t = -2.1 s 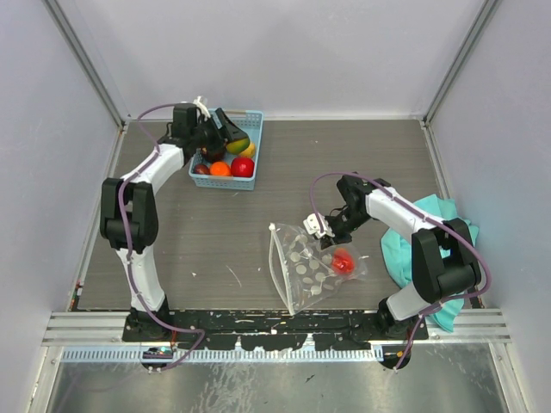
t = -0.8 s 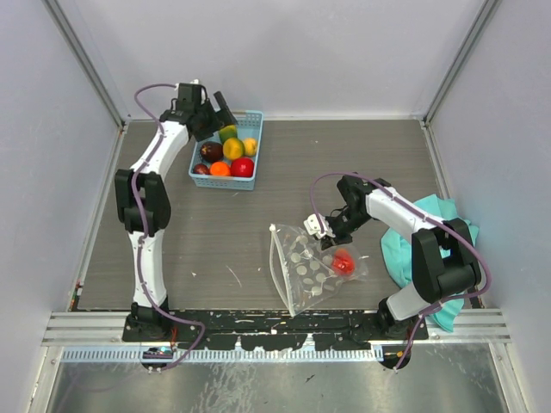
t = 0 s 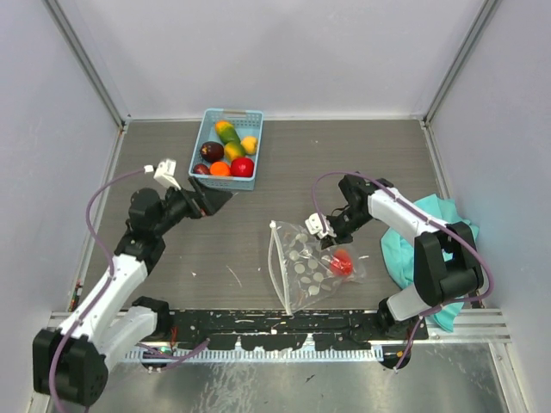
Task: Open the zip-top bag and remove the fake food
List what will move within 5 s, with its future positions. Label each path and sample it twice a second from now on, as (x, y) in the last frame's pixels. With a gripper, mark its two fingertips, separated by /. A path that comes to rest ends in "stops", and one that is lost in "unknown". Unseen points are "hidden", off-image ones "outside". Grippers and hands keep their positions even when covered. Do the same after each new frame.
red fake pepper: (342, 263) (342, 264) (342, 265) (341, 266) (340, 266) (339, 266) (334, 267) (328, 271) (322, 273) (318, 274) (317, 271)
robot's left gripper: (214, 196)/(231, 194) (245, 241)/(254, 246) (261, 263)/(265, 266) (264, 276)/(268, 280) (268, 273)/(273, 286) (274, 270)/(280, 286) (283, 266)/(290, 286) (291, 260)/(301, 286) (296, 259)/(308, 285) (301, 258)/(315, 283) (302, 257)/(318, 280)
robot's right gripper: (321, 247)/(321, 247) (321, 248)/(320, 246) (323, 249)/(319, 242) (331, 254)/(325, 242) (345, 263)/(340, 250) (349, 266)/(345, 253) (347, 268)/(343, 258) (339, 269)/(338, 267) (333, 272)/(333, 271) (330, 276)/(329, 275) (327, 279)/(327, 278)

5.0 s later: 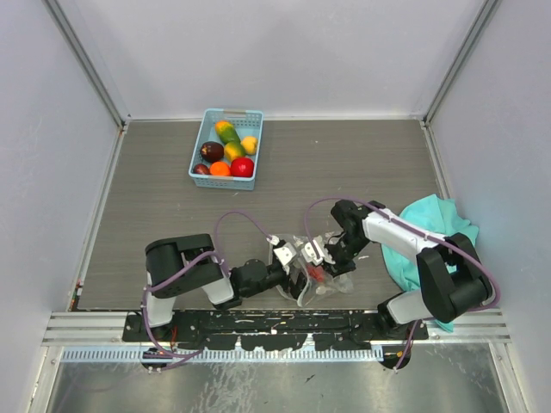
red fake pepper: (317, 271) (316, 270) (315, 269) (315, 268) (315, 267) (315, 265) (315, 262) (317, 263) (316, 263) (311, 263) (301, 265)
robot's left gripper: (302, 257)/(318, 280) (301, 256)/(318, 277) (302, 258)/(319, 278) (303, 257)/(320, 279) (301, 255)/(320, 276) (301, 254)/(320, 275) (304, 248)/(323, 273) (314, 253)/(328, 282) (306, 248)/(324, 274) (306, 253)/(318, 269) (297, 256)/(310, 271)
robot's right gripper: (327, 279)/(326, 279) (325, 279)/(325, 279) (325, 278)/(325, 278) (325, 278)/(324, 277) (326, 277)/(325, 277) (326, 277)/(326, 277) (325, 276)/(323, 270) (324, 261)/(323, 256) stops

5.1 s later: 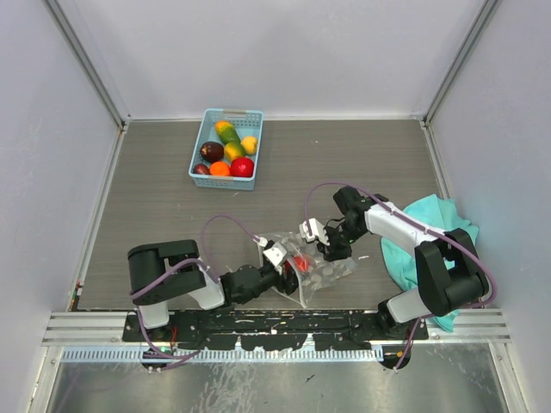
clear polka-dot zip-top bag: (307, 265) (307, 261) (303, 259) (302, 258) (300, 257) (299, 253) (299, 249) (300, 246) stops
red fake pepper: (299, 265) (299, 268) (296, 267) (293, 266) (288, 265) (285, 263) (275, 262) (257, 255) (247, 240) (242, 228) (228, 199)
robot's left gripper: (295, 258)/(308, 272) (292, 262)/(305, 274) (289, 261)/(302, 272) (289, 261)/(302, 272) (280, 261)/(293, 271) (281, 261)/(293, 269) (271, 259)/(283, 265) (251, 251)/(263, 256) (242, 238)/(256, 243) (236, 227)/(250, 231) (224, 204)/(238, 204)
robot's right gripper: (325, 261)/(324, 259) (333, 257)/(331, 239) (336, 276)/(326, 251) (328, 272)/(323, 258) (327, 260)/(327, 260) (329, 256)/(329, 256) (331, 252)/(331, 252) (333, 250)/(333, 250) stops

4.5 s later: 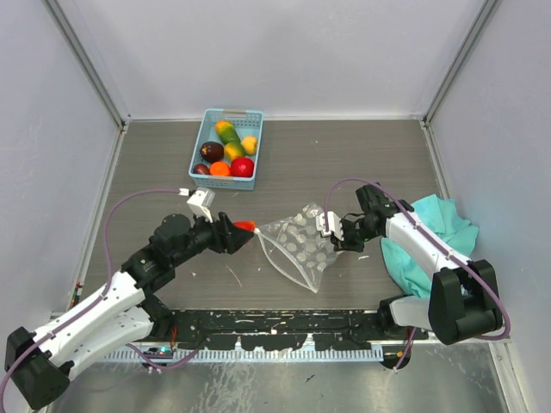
clear polka-dot zip-top bag: (301, 244) (301, 244) (301, 244) (301, 244) (302, 244) (305, 242) (309, 231) (316, 215) (329, 206) stops
red fake pepper: (243, 230) (229, 201) (219, 170) (219, 159) (224, 161) stops
robot's left gripper: (236, 228)/(251, 232) (225, 205)/(239, 206) (211, 166)/(226, 162) (212, 157)/(229, 153) (209, 158)/(235, 151) (196, 151)/(222, 145) (205, 186)/(224, 182) (197, 217)/(217, 215) (193, 222)/(212, 220) (161, 177)/(186, 181) (114, 152)/(146, 166)
robot's right gripper: (335, 248)/(335, 248) (335, 248)/(335, 248) (335, 248)/(335, 247) (335, 248)/(335, 247) (335, 247)/(335, 247) (337, 246)/(337, 245) (340, 232)/(341, 232) (341, 209)/(344, 206) (342, 189)/(361, 165) (364, 106)/(400, 84) (379, 74)/(422, 59)

